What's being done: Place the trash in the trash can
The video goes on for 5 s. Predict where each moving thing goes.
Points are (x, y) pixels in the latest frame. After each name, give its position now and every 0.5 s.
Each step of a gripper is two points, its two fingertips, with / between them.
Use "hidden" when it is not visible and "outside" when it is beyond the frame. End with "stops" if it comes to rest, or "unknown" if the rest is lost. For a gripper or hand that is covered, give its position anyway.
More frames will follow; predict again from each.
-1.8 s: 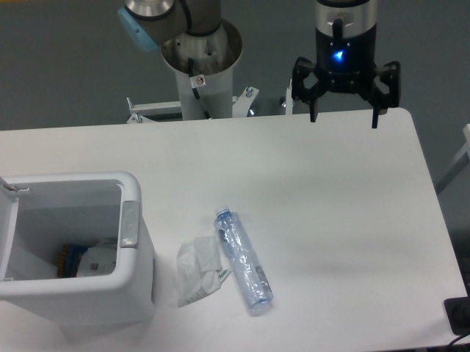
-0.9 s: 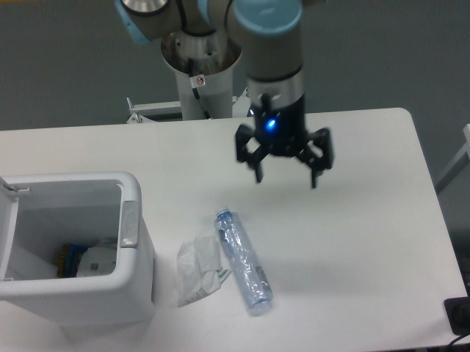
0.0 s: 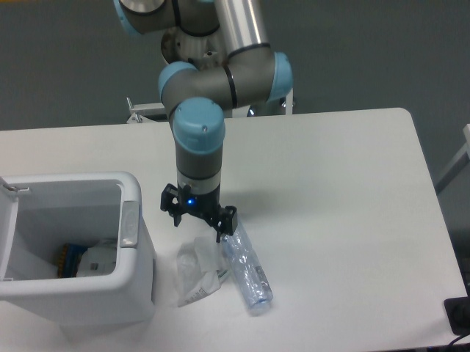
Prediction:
crumpled white plastic wrapper: (201, 270) (201, 271) (201, 271) (205, 295) (223, 322) (144, 280) (69, 250) (79, 252) (95, 256) stops
gripper: (216, 236)/(177, 222) (215, 249)/(178, 233) (200, 249)/(200, 249) (202, 256)/(202, 256) (238, 291)/(238, 291) (196, 228)/(196, 228) (90, 203)/(90, 203) (101, 199)/(42, 181) (246, 212)/(188, 209) (284, 262)/(240, 270) (270, 278)/(229, 283)

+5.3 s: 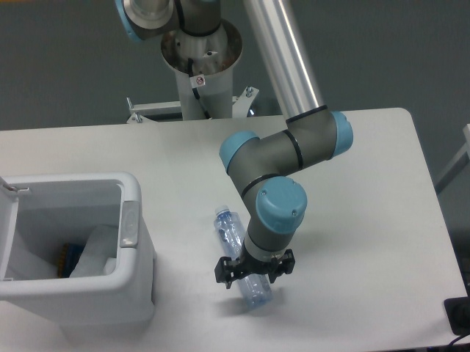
clear plastic bottle: (244, 261) (244, 261) (244, 261) (246, 259) (246, 258) (247, 257) (250, 259) (256, 271) (190, 267) (102, 259) (48, 258)
gripper: (269, 279)/(229, 284) (272, 280)/(233, 285) (271, 281)/(232, 287) (265, 284)/(237, 288) (264, 284)/(239, 288) (264, 284)/(240, 287) (268, 286)/(243, 290) (286, 304)/(253, 307) (227, 262)/(182, 254) (72, 263)/(28, 246) (56, 269)/outside

